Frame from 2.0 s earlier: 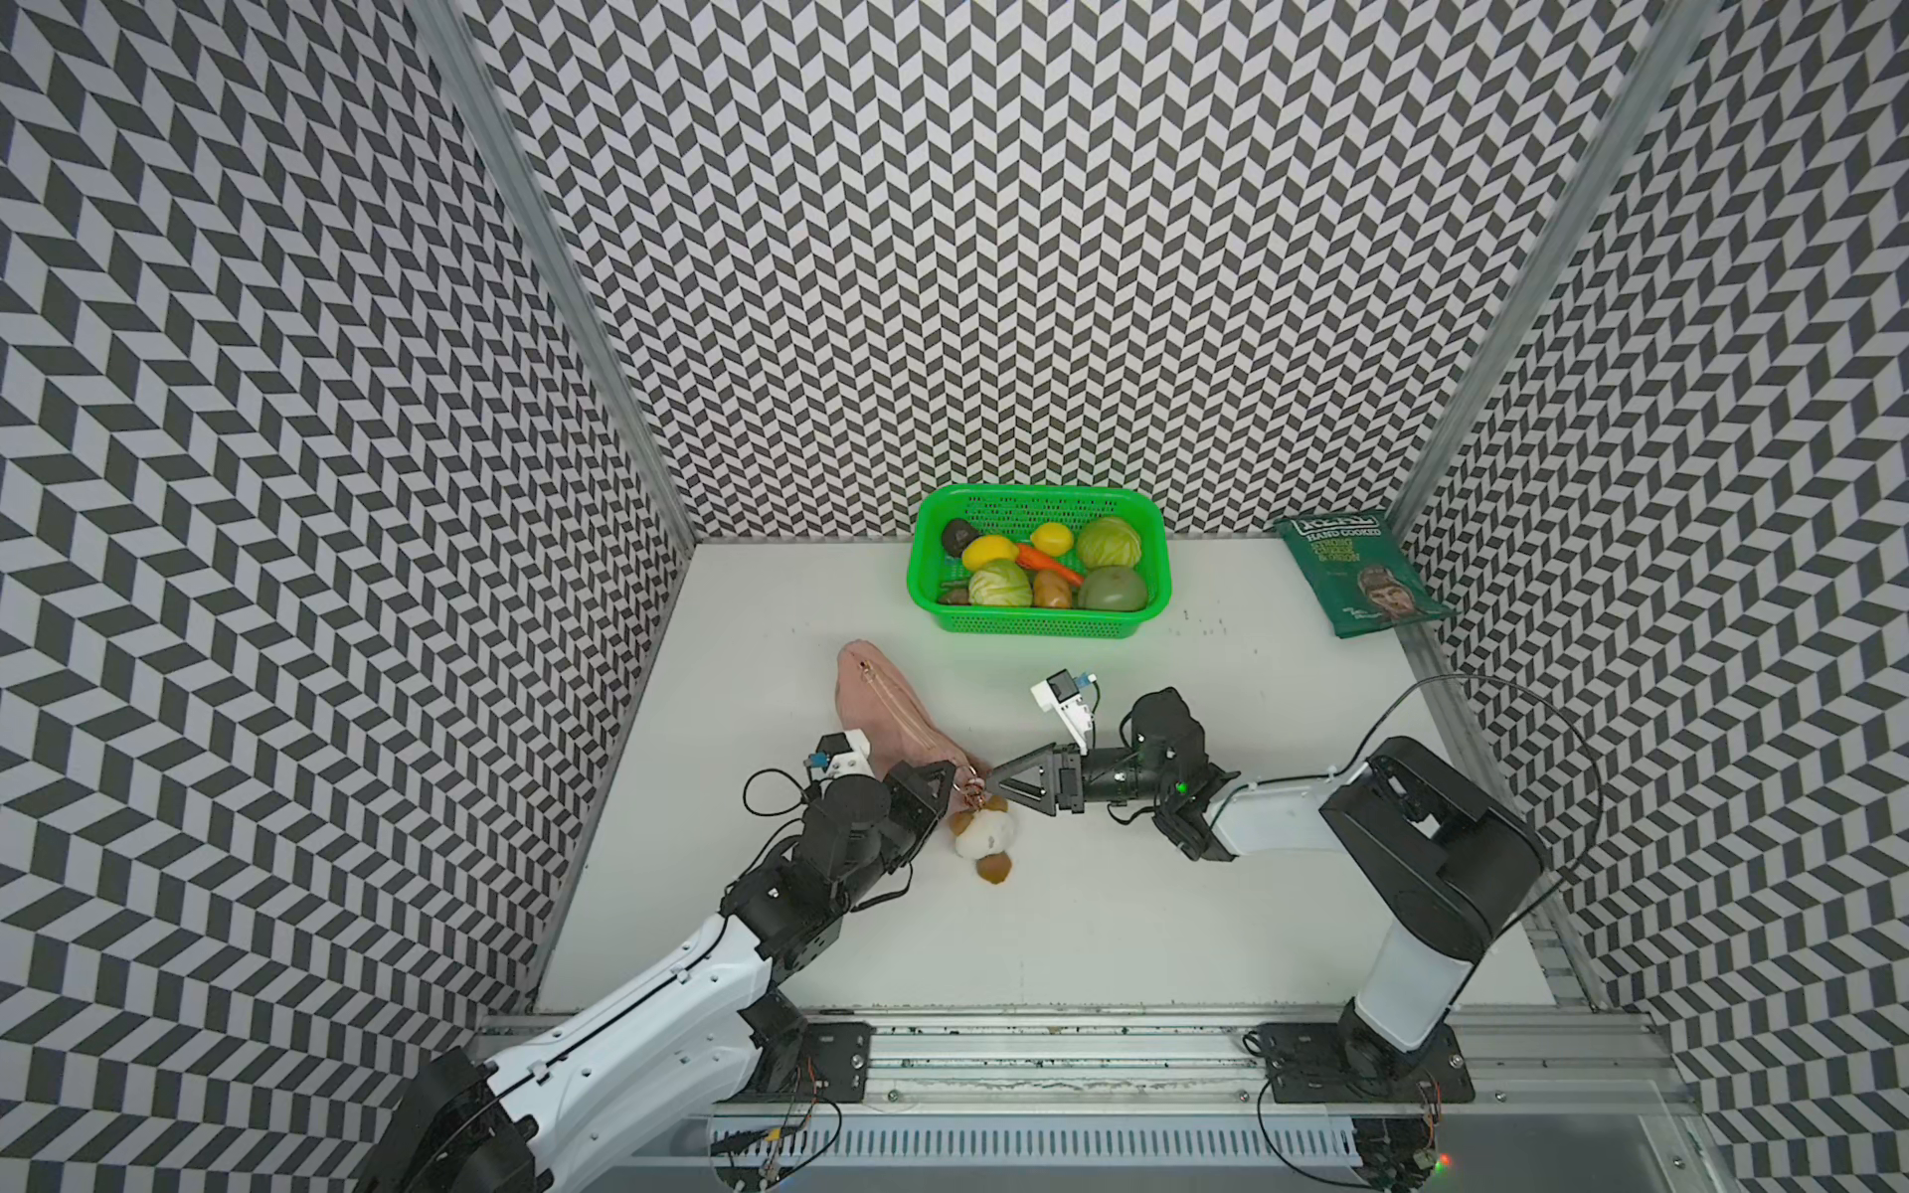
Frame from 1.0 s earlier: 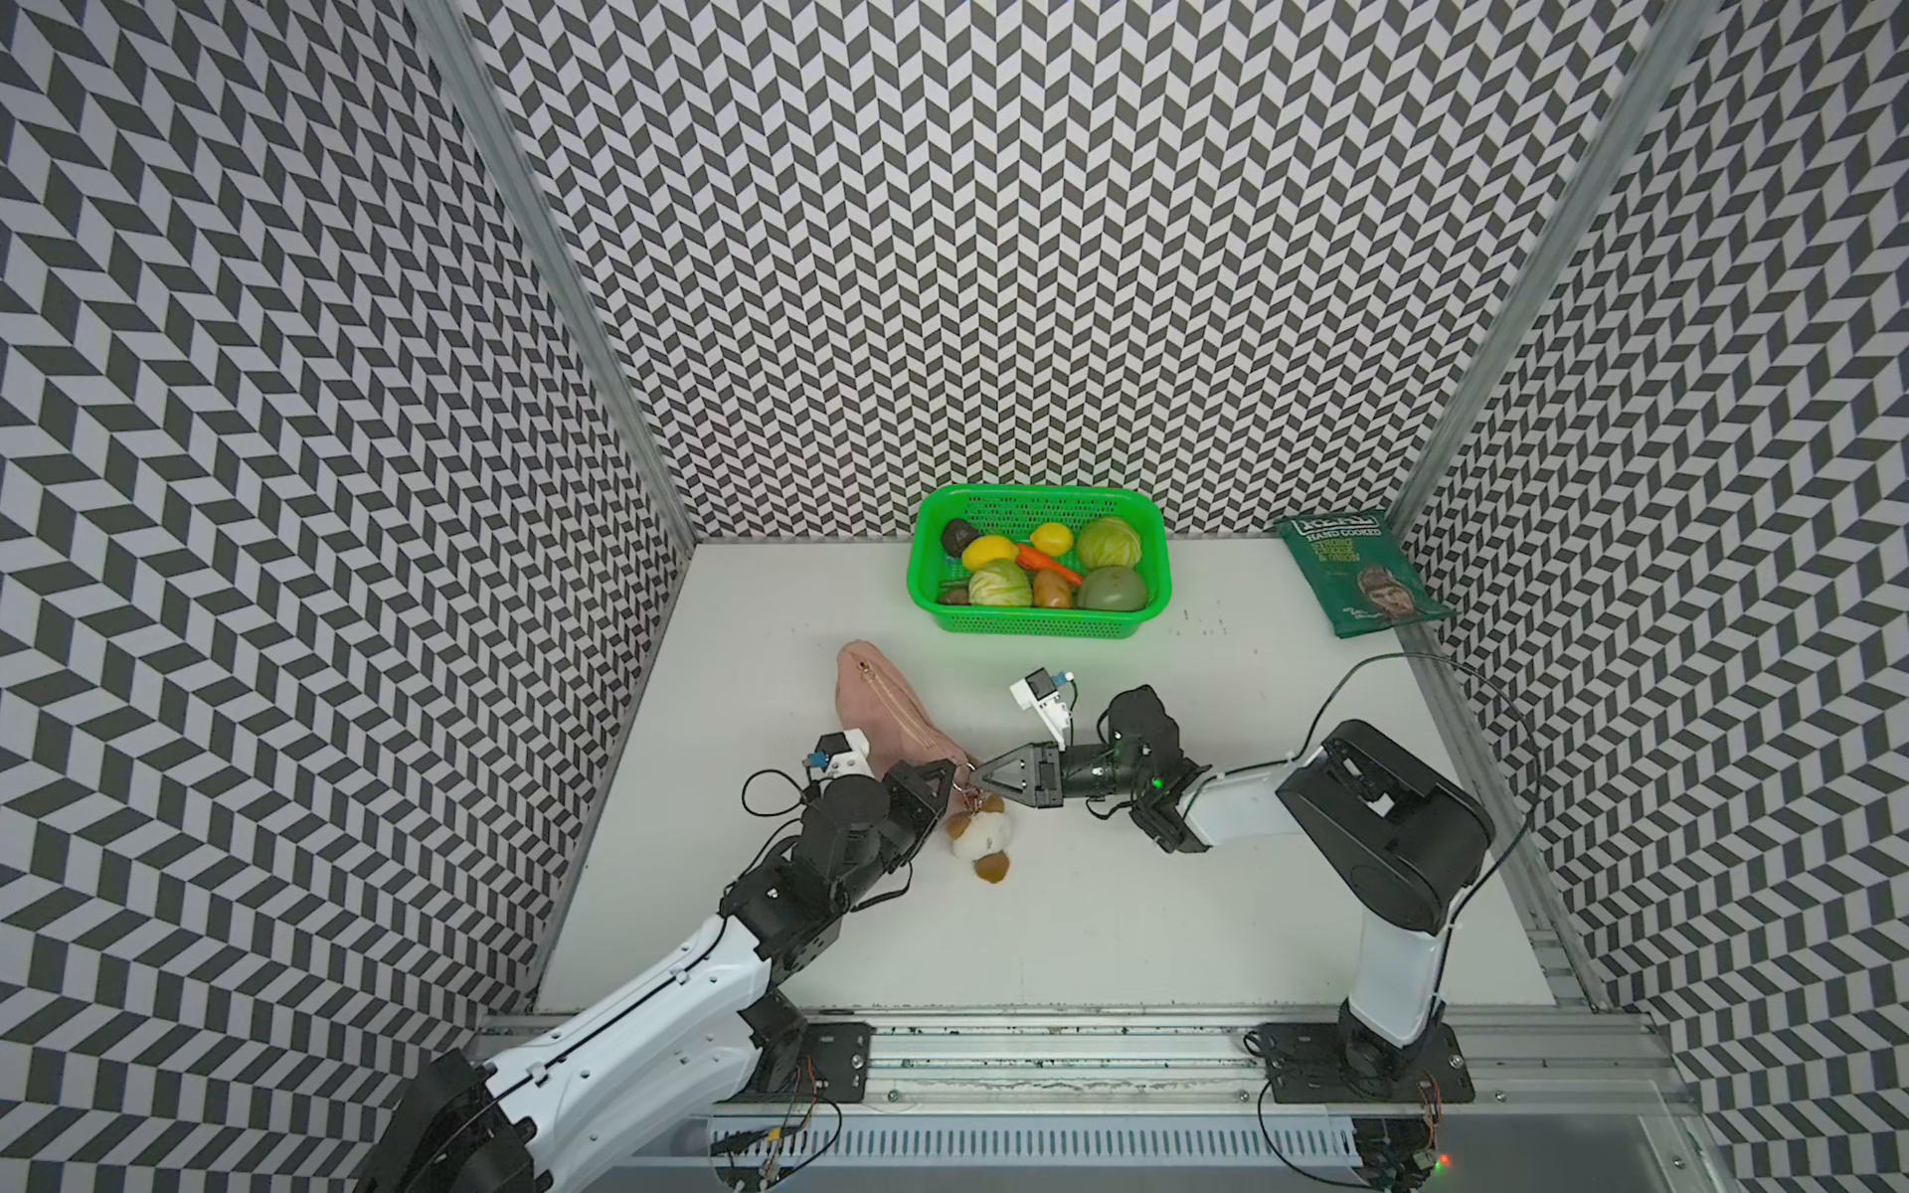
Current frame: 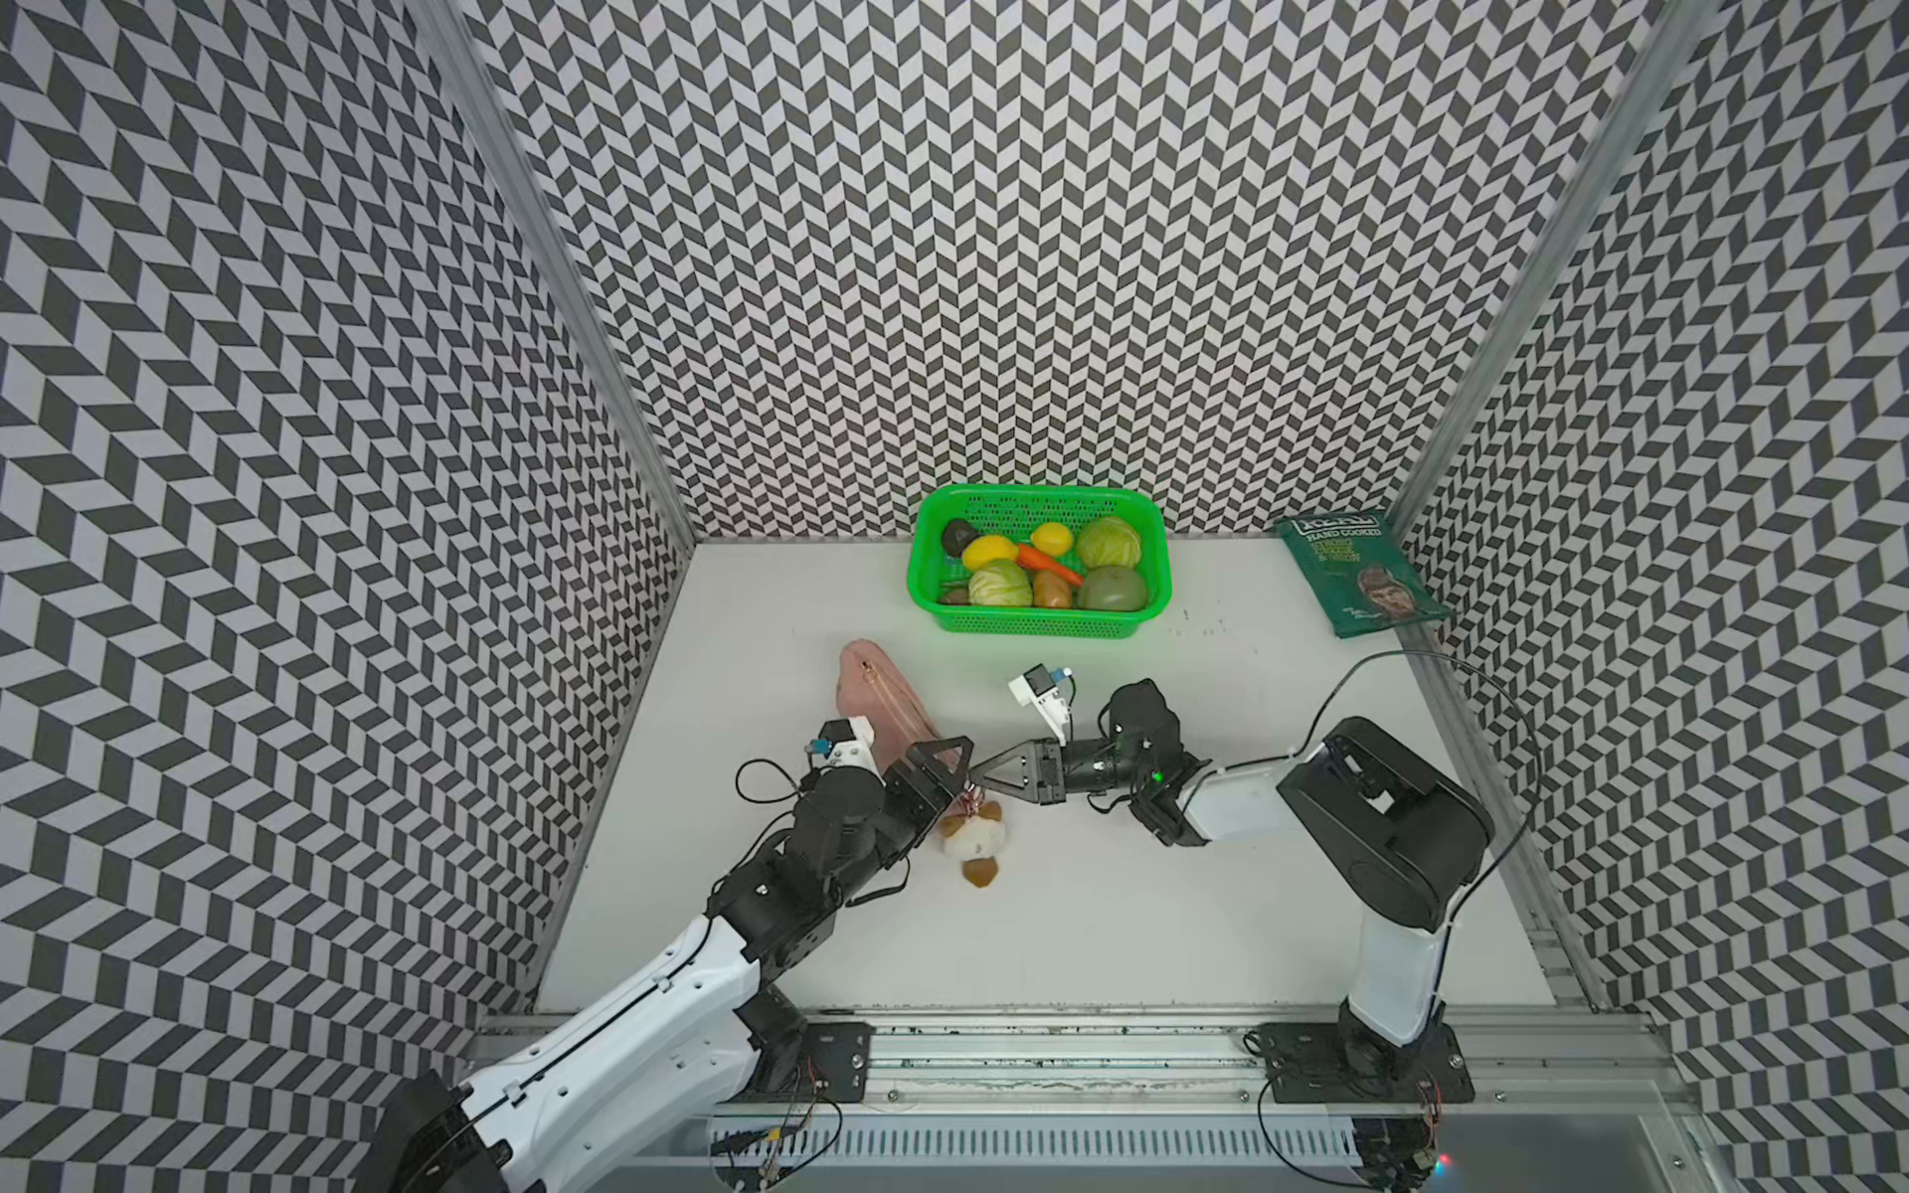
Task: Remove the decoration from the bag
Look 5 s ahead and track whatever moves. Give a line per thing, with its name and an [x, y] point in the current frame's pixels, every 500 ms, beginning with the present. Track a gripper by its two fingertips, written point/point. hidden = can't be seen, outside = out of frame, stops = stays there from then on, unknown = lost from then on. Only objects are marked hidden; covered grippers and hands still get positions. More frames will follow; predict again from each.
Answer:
brown and white plush keychain: [972, 835] [972, 838] [972, 838] [973, 838] [975, 836] [975, 826] [990, 811] [1001, 804] [1011, 799] [1001, 808] [992, 818]
robot's left gripper: [941, 780]/[968, 743] [946, 785]/[971, 754] [953, 776]/[970, 755] [952, 776]/[965, 761] [954, 773]/[958, 769] [951, 763]/[954, 759] [958, 730]/[960, 726] stops
robot's right gripper: [971, 777]/[971, 777] [971, 779]/[971, 779] [972, 781]/[972, 781] [971, 779]/[971, 779] [973, 774]/[975, 774] [1017, 736]/[1026, 729] [996, 774]/[1022, 751] [983, 750]/[1012, 729] [1021, 748]/[1047, 730] [991, 805]/[1020, 774] [980, 824]/[1008, 795]

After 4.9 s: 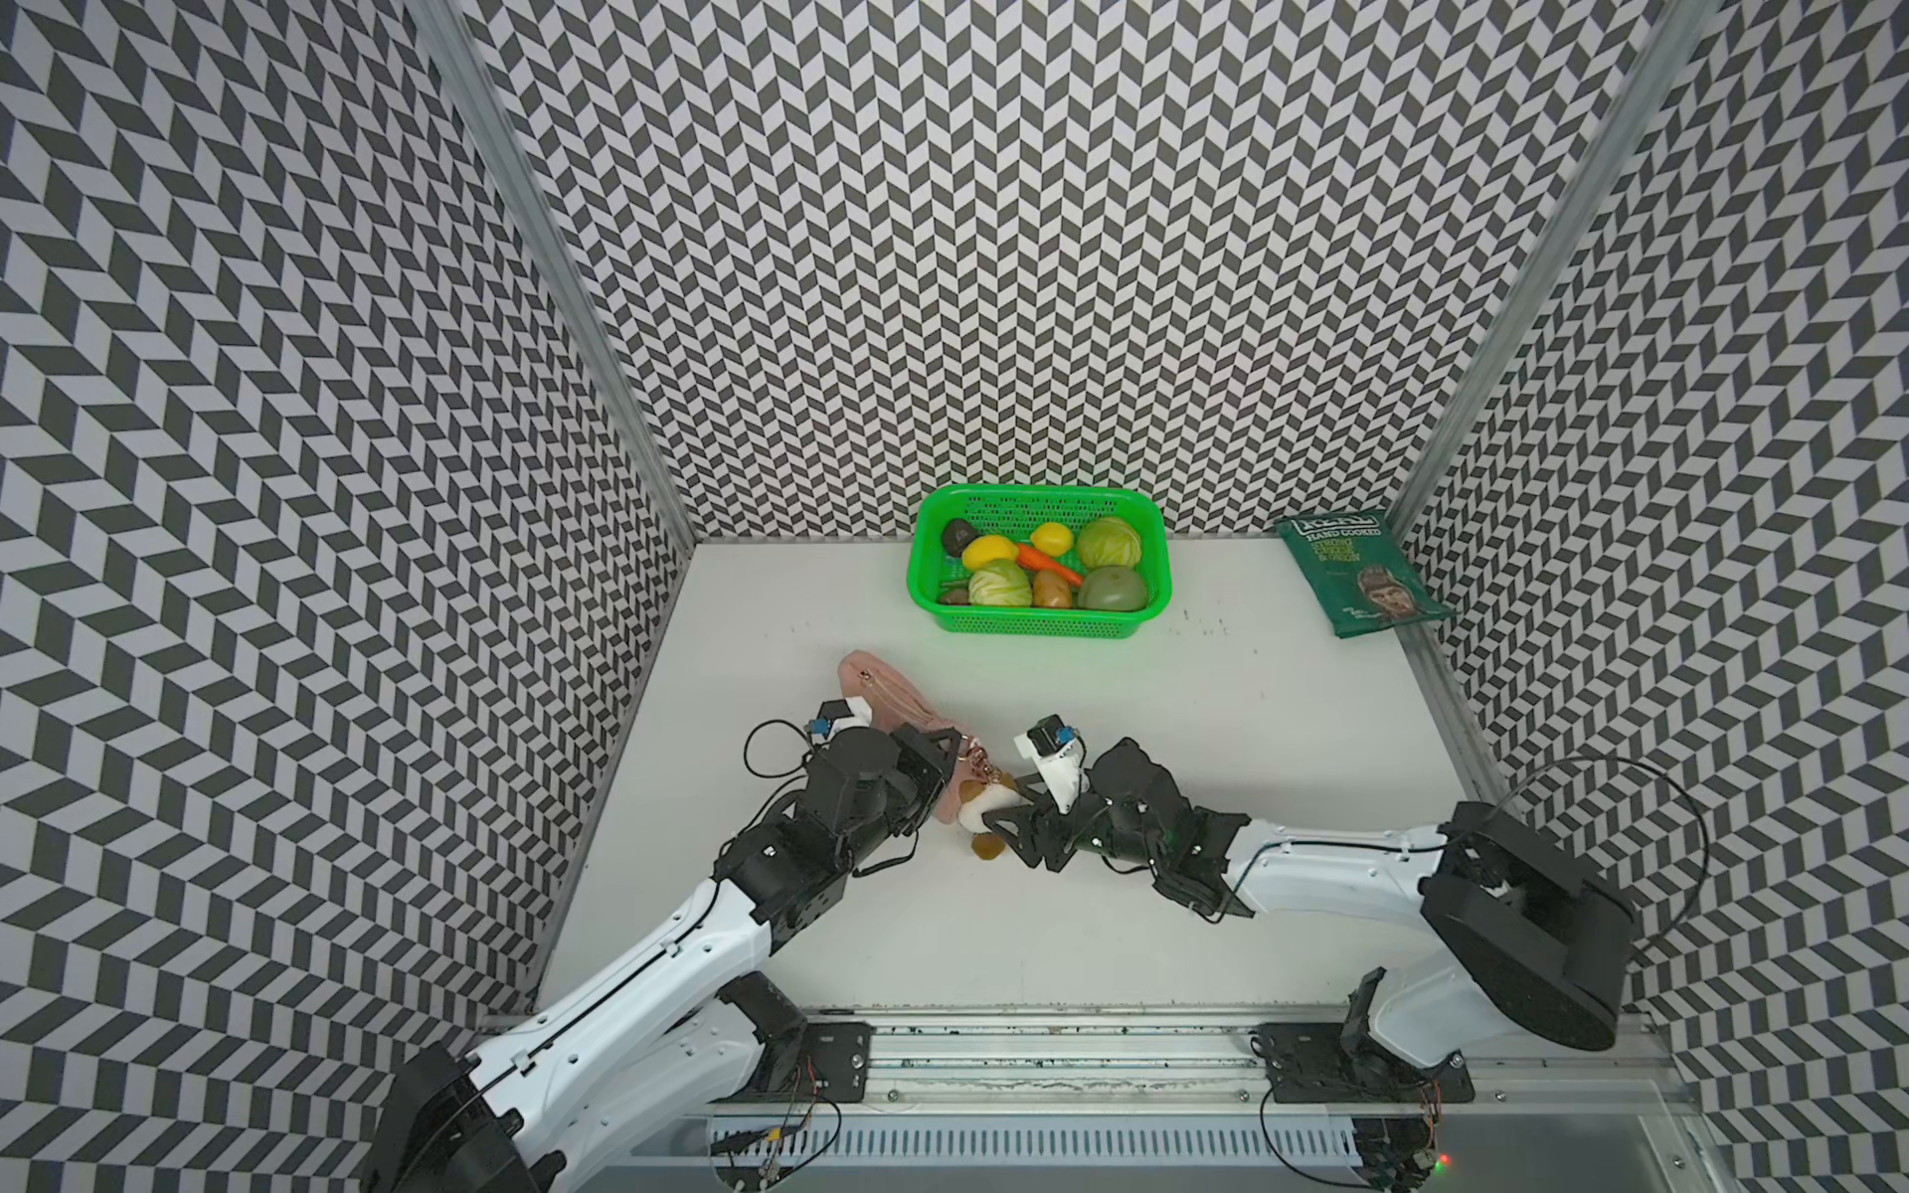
brown and white plush keychain: [993, 814] [989, 833] [985, 852] [992, 820] [994, 805] stops
robot's right gripper: [983, 819]/[1012, 789] [985, 825]/[990, 817] [986, 858]/[987, 855] [1008, 826]/[1027, 804] [1008, 787]/[1041, 756] [982, 774]/[1025, 738] [963, 768]/[1008, 733] [959, 763]/[1000, 733] [961, 759]/[993, 735] stops

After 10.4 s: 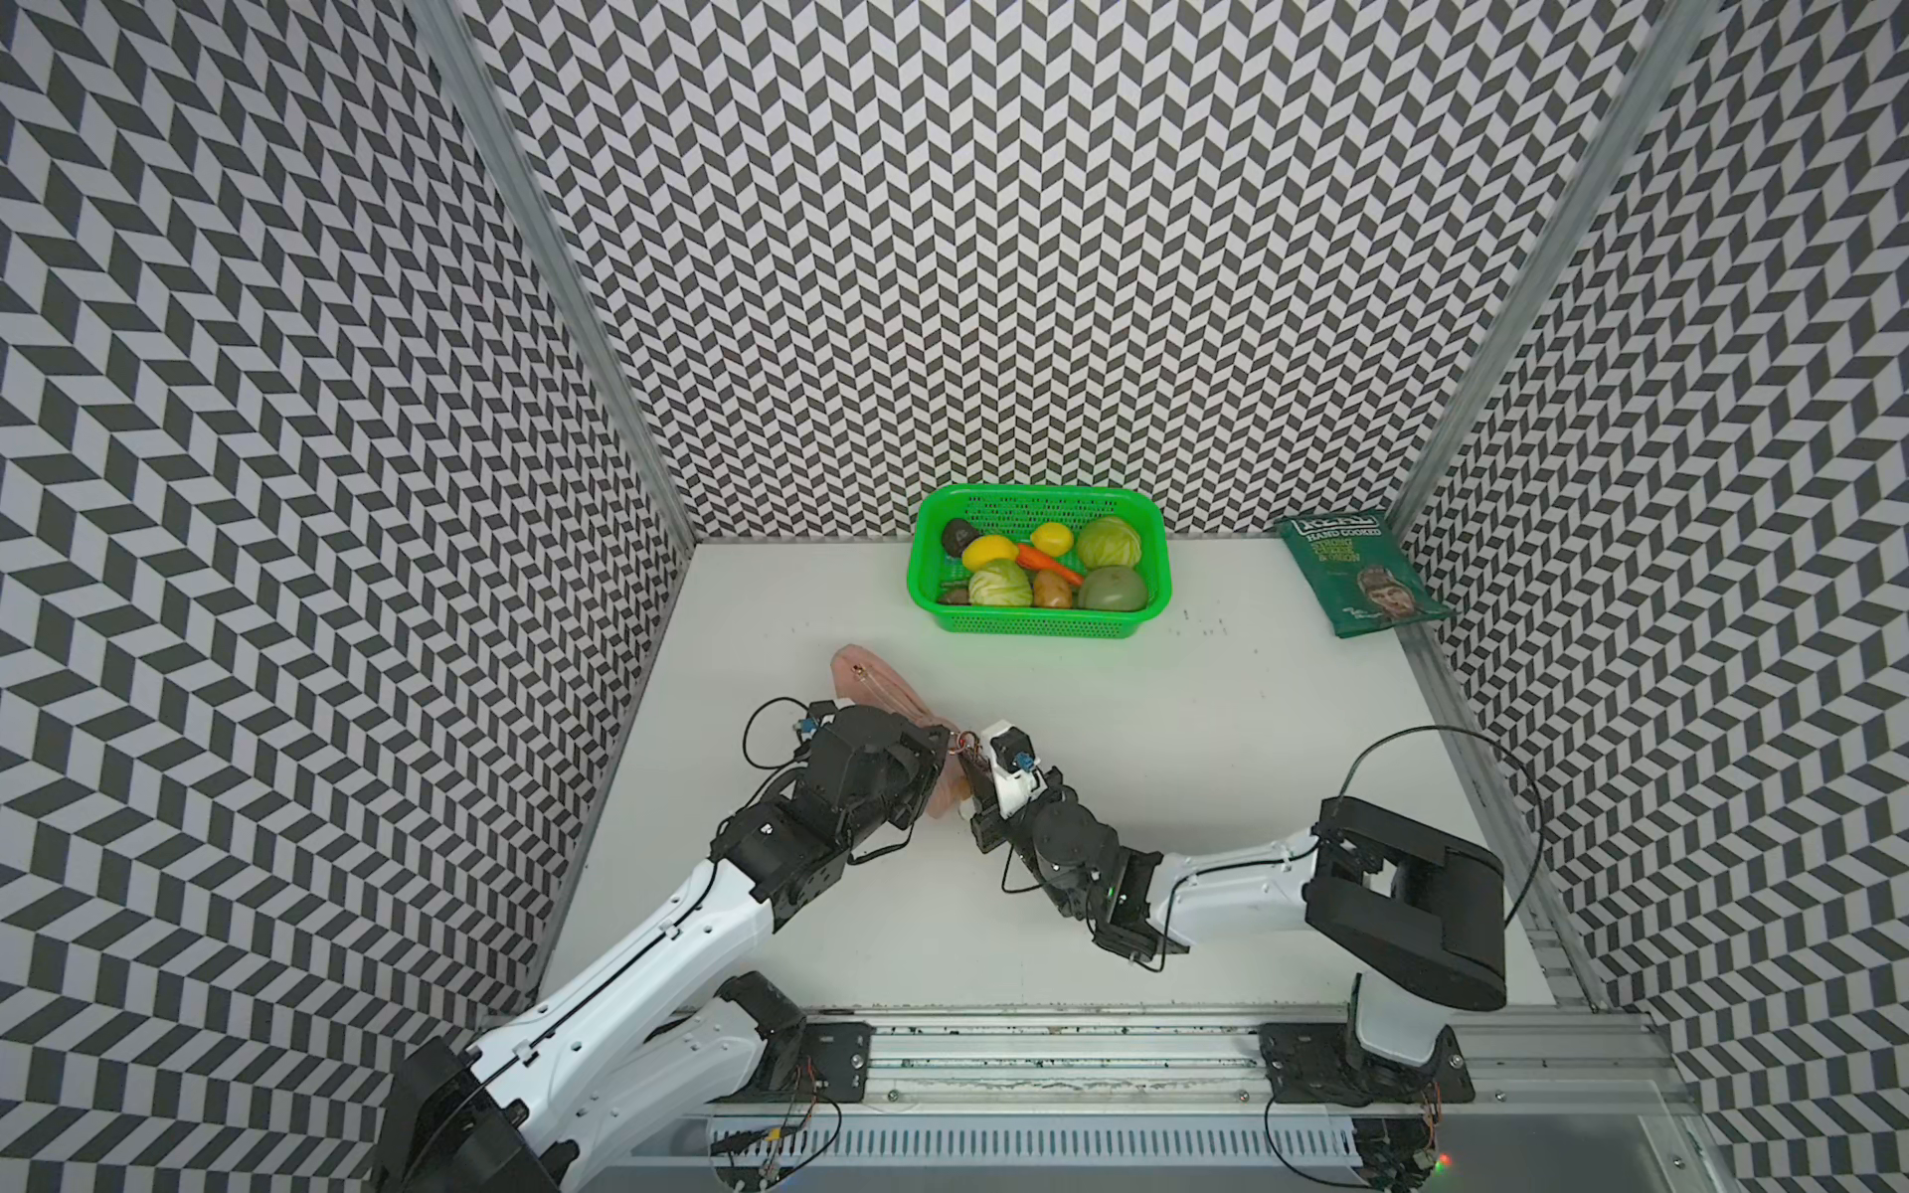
pink pouch bag: [901, 731] [901, 731] [901, 731] [904, 731] [907, 731] [911, 731] [915, 732] [920, 733] [930, 734] [944, 734] [954, 734]
brown and white plush keychain: [990, 805] [990, 805] [993, 805] [999, 799] [1004, 792] [1017, 787] [1062, 783] [1107, 780] hidden hidden hidden
robot's left gripper: [942, 738]/[944, 732] [942, 738]/[944, 732] [942, 738]/[944, 732] [948, 734]/[950, 728] [963, 731]/[965, 726] [973, 738]/[975, 732] [949, 757]/[952, 751] [965, 761]/[967, 756] [1029, 747]/[1032, 742] [1028, 749]/[1059, 705] [1031, 702]/[1077, 654]
robot's right gripper: [962, 752]/[984, 740] [959, 753]/[975, 744] [963, 750]/[974, 744] [972, 737]/[982, 734] [989, 724]/[997, 723] [1005, 728]/[1010, 728] [1052, 656]/[1057, 656] [1094, 730]/[1100, 730] [1111, 763]/[1118, 763] [1109, 746]/[1129, 749] [1102, 708]/[1138, 715]

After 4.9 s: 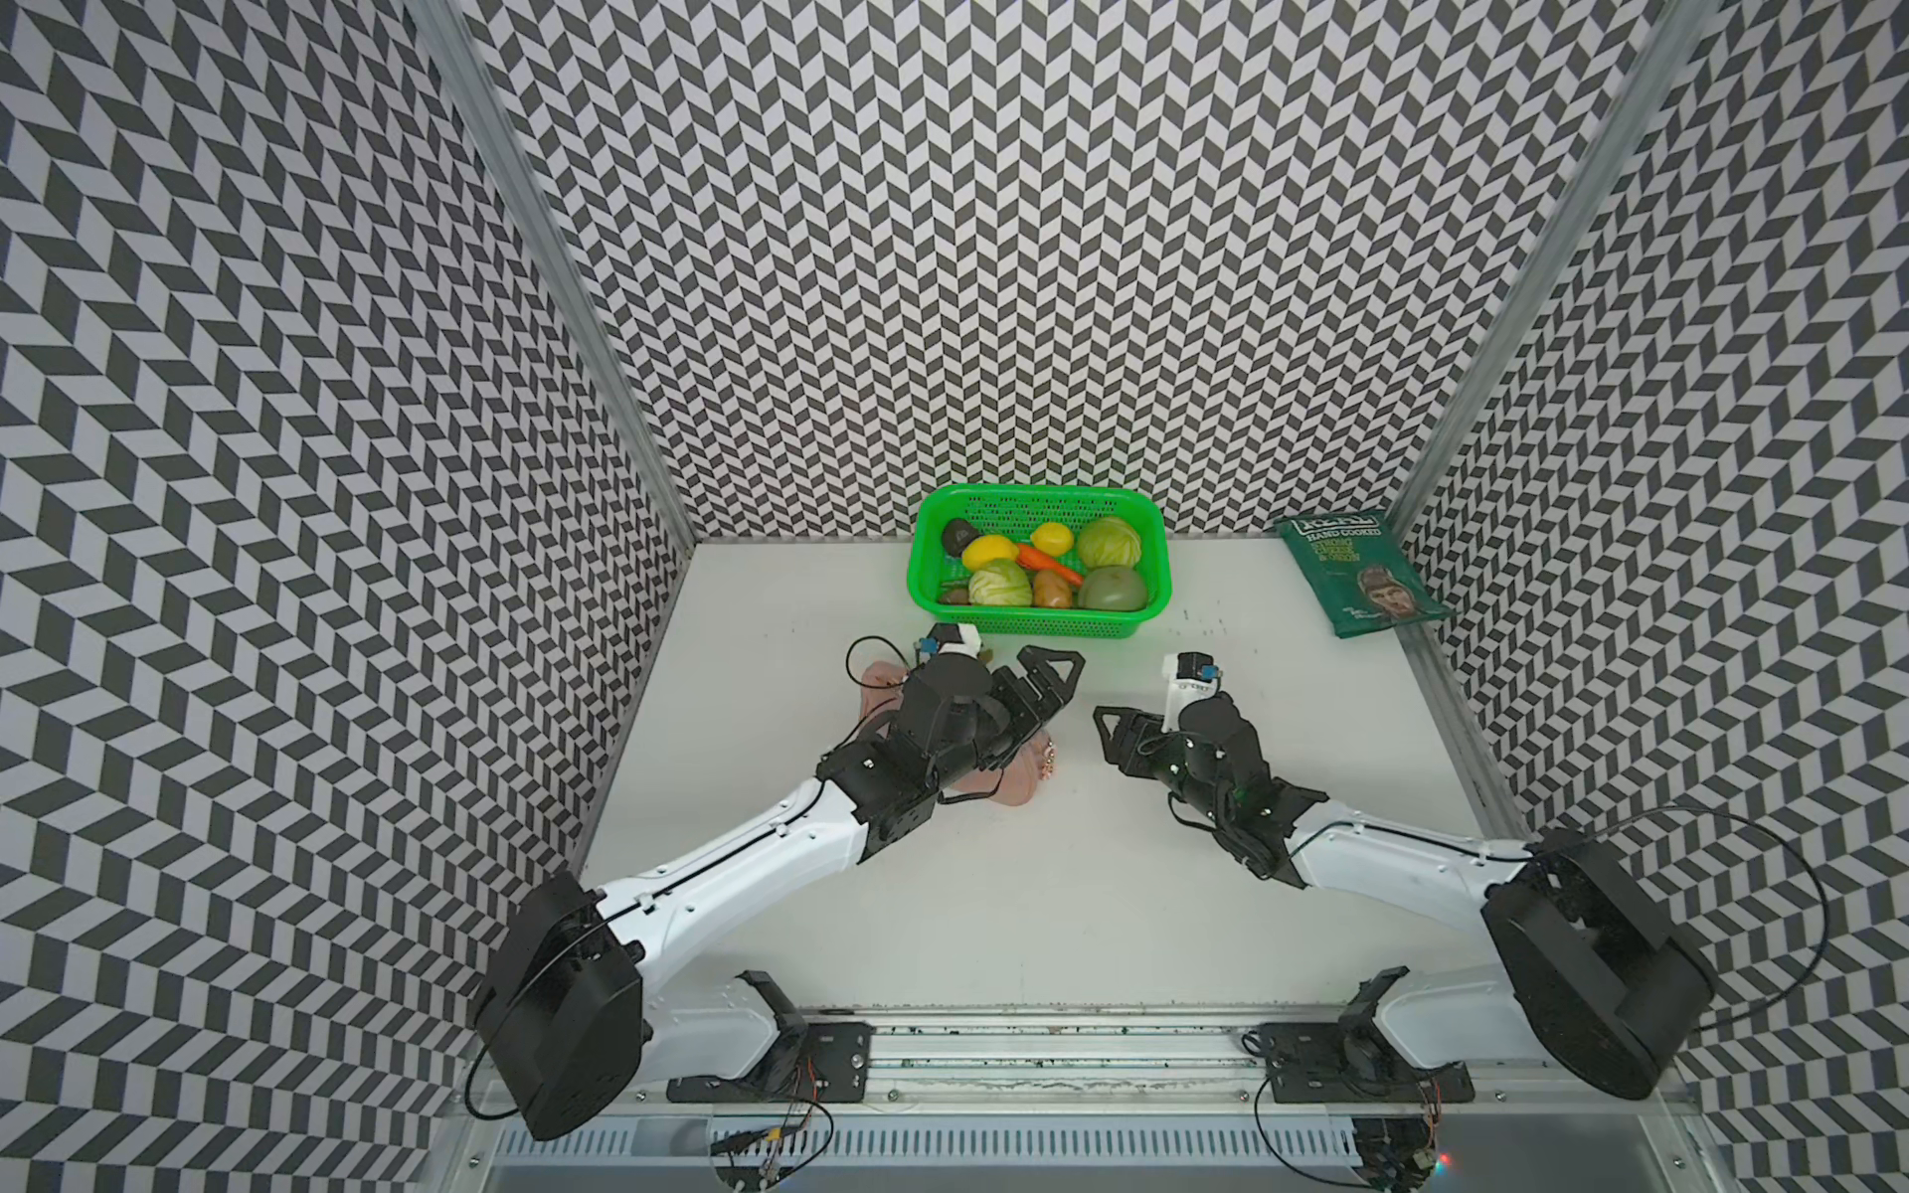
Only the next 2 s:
robot's left gripper: [1035, 710]/[1080, 660] [984, 645]/[1035, 601] [787, 599]/[864, 553] [671, 678]/[759, 634] [735, 723]/[813, 703]
robot's right gripper: [1098, 709]/[1133, 716] [1124, 706]/[1162, 714] [1222, 640]/[1290, 664] [1342, 654]/[1420, 694] [1289, 705]/[1365, 723]

